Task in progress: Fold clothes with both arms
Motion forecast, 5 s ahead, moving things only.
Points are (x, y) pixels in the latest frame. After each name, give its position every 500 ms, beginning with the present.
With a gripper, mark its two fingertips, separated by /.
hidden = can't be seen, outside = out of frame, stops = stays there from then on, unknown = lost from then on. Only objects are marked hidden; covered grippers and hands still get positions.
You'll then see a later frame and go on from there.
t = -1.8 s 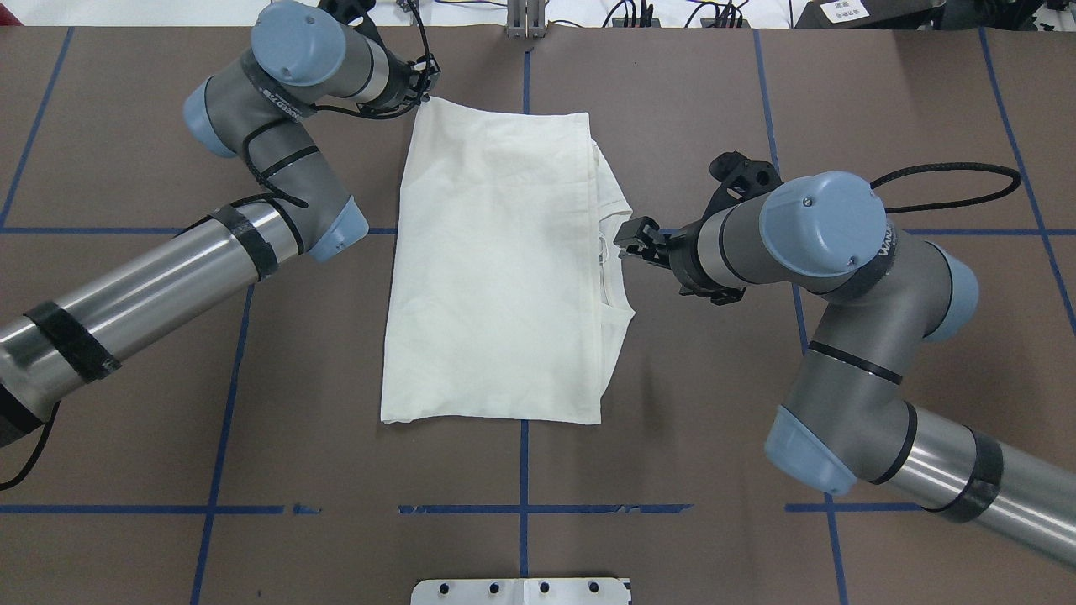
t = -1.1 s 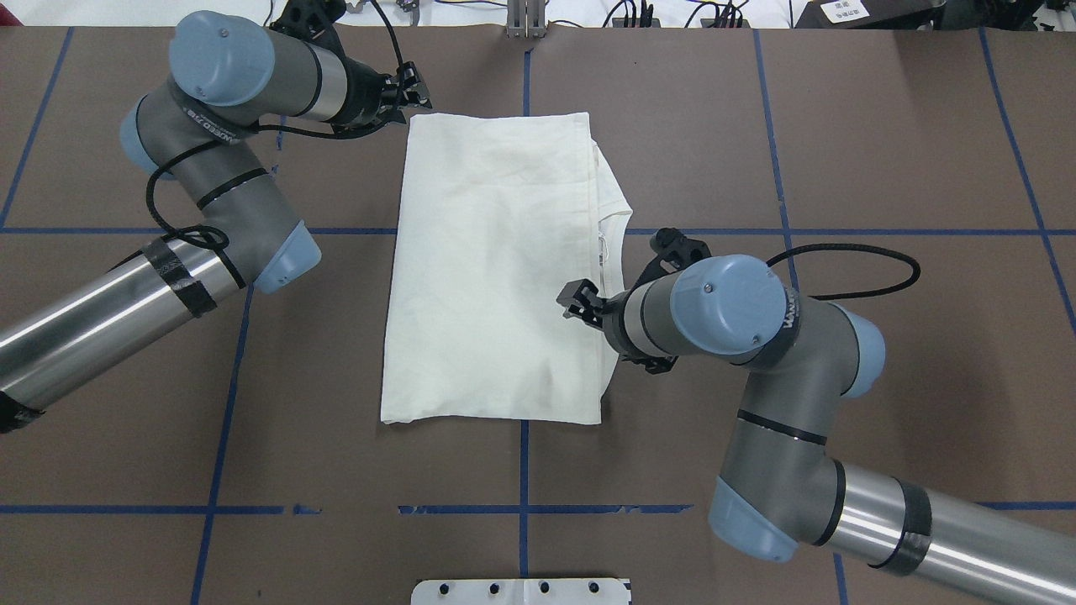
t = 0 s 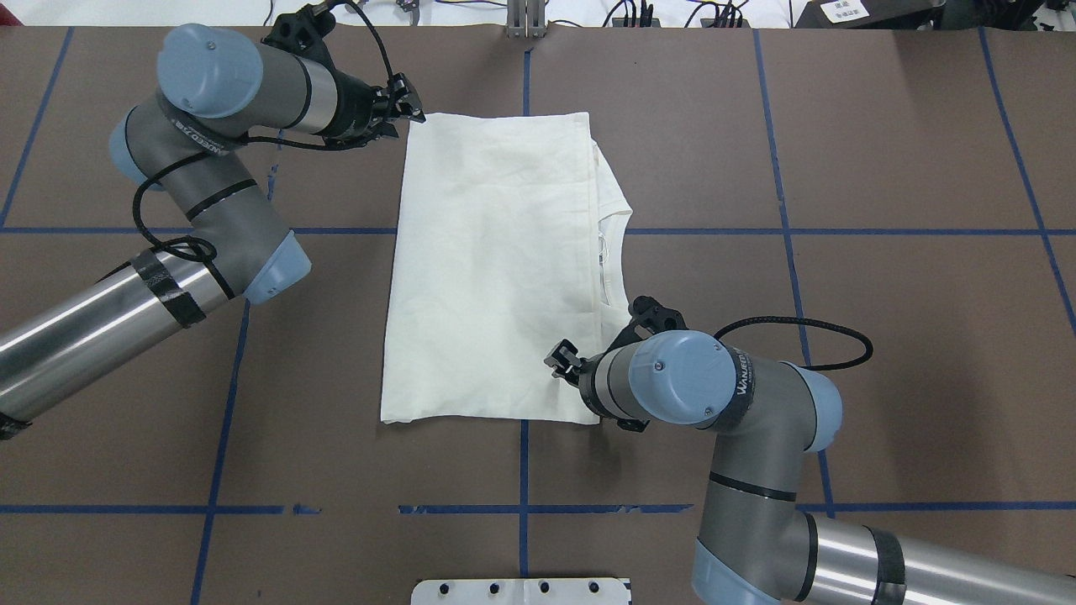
cream T-shirt: (503, 269) (503, 269) (503, 269) (504, 269) (505, 270) (510, 275) (511, 276) (511, 276) (512, 276) (514, 277) (514, 295)
robot's left gripper: (397, 131)/(422, 116) (398, 135)/(423, 120) (392, 139)/(417, 123) (388, 142)/(413, 126) (393, 179)/(417, 161) (392, 296)/(416, 277) (402, 404)/(427, 384) (396, 426)/(422, 405) (388, 431)/(413, 412) (402, 425)/(403, 424) (409, 434)/(411, 433)
robot's right gripper: (560, 373)/(599, 406) (564, 377)/(605, 411) (566, 380)/(601, 410) (581, 394)/(583, 396) (587, 391)/(590, 393) (593, 392)/(595, 394) stops

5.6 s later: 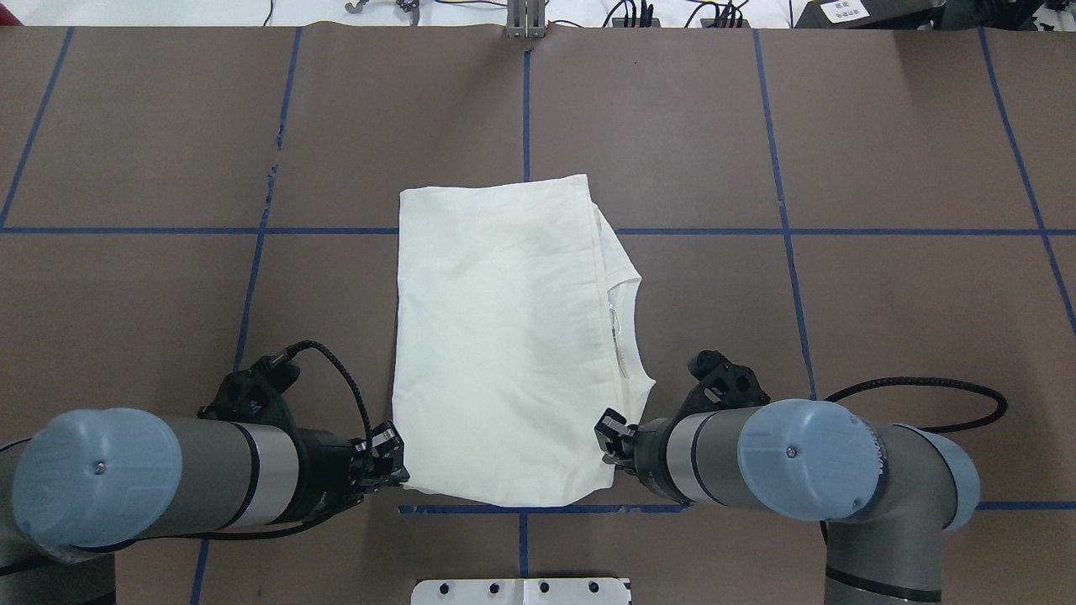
cream T-shirt: (513, 344) (515, 354) (518, 315) (518, 303) (517, 296) (517, 285) (519, 273) (525, 269) stops
robot's left gripper: (405, 481)/(406, 480) (404, 469)/(405, 468) (403, 348)/(404, 347) (402, 262)/(403, 261) (396, 219)/(398, 219) (407, 198)/(409, 197) (398, 183)/(415, 174) (391, 223)/(392, 223) (429, 296)/(429, 296) (448, 317)/(448, 317) (453, 351)/(453, 351)
robot's right gripper: (608, 465)/(611, 467) (610, 434)/(612, 436) (607, 326)/(610, 329) (593, 261)/(595, 264) (581, 238)/(582, 240) (580, 224)/(582, 226) (589, 211)/(591, 214) stops

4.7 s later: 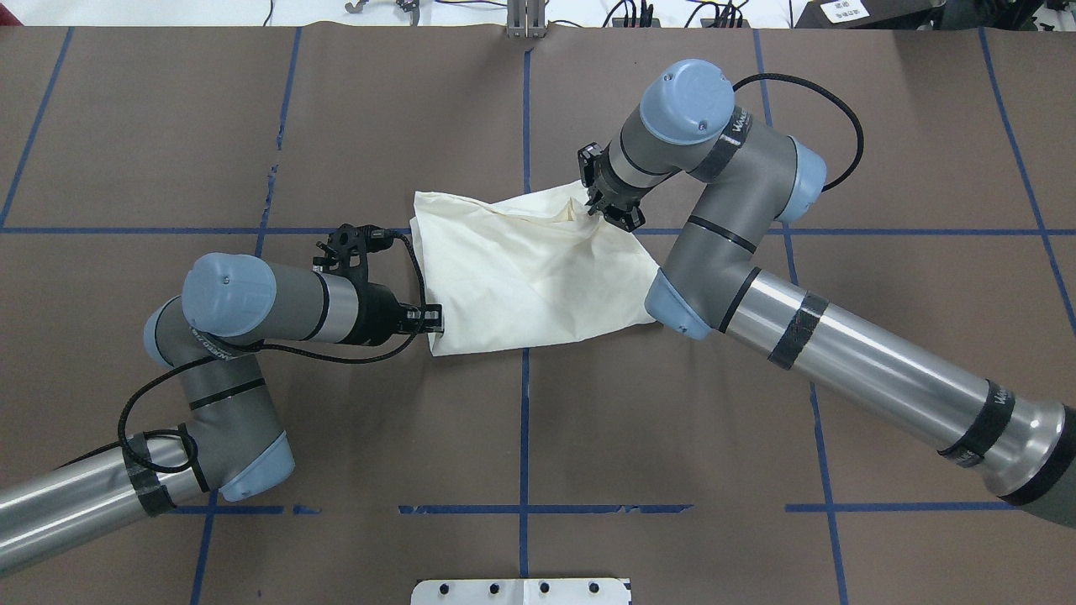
robot's left gripper: (450, 325)/(450, 325) (455, 362)/(455, 362) (450, 392)/(450, 392) (445, 344)/(445, 344) (466, 308)/(466, 308) (452, 284)/(452, 284) (438, 266)/(438, 266) (427, 259)/(428, 259) (403, 234)/(403, 234) (290, 202)/(291, 202) (105, 150)/(128, 158)
robot's right gripper: (592, 210)/(594, 212) (595, 210)/(596, 213) (594, 201)/(605, 216) (604, 154)/(639, 200) (591, 168)/(633, 214) (554, 241)/(577, 261) (562, 242)/(562, 242) (589, 184)/(589, 184) (643, 132)/(643, 132) (766, 140)/(766, 140) (895, 173)/(933, 178)

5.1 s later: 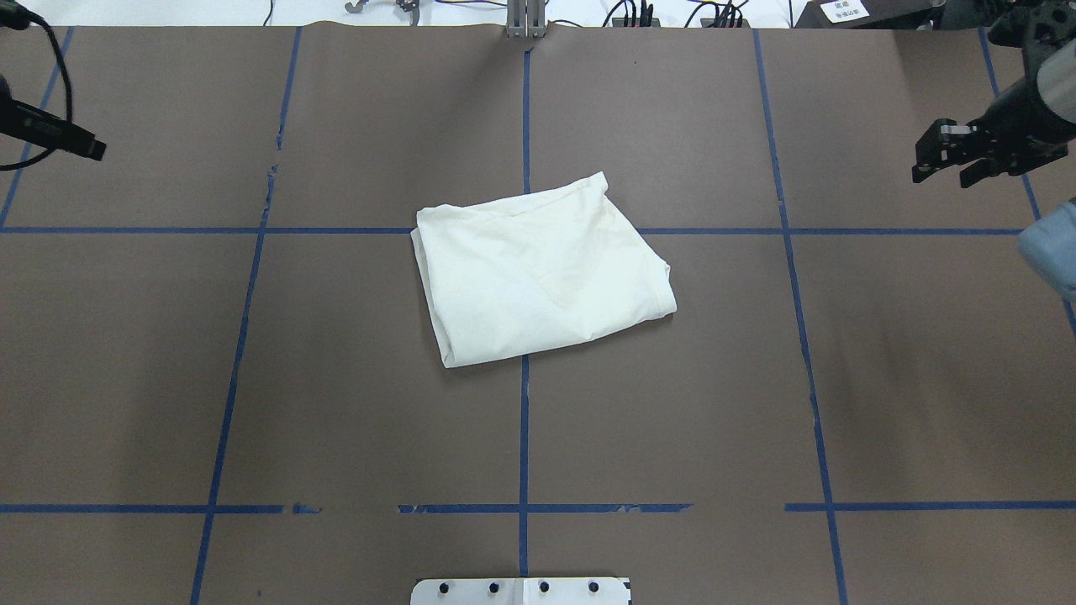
metal reacher claw tool: (382, 3) (382, 3) (382, 3) (382, 3) (382, 3) (382, 3) (382, 3) (382, 3) (382, 3) (389, 3) (484, 38)
robot's left gripper: (76, 145)/(101, 154) outside outside outside outside outside outside outside outside stops
robot's right gripper: (913, 179)/(956, 183) (1024, 219)/outside outside outside outside outside outside stops

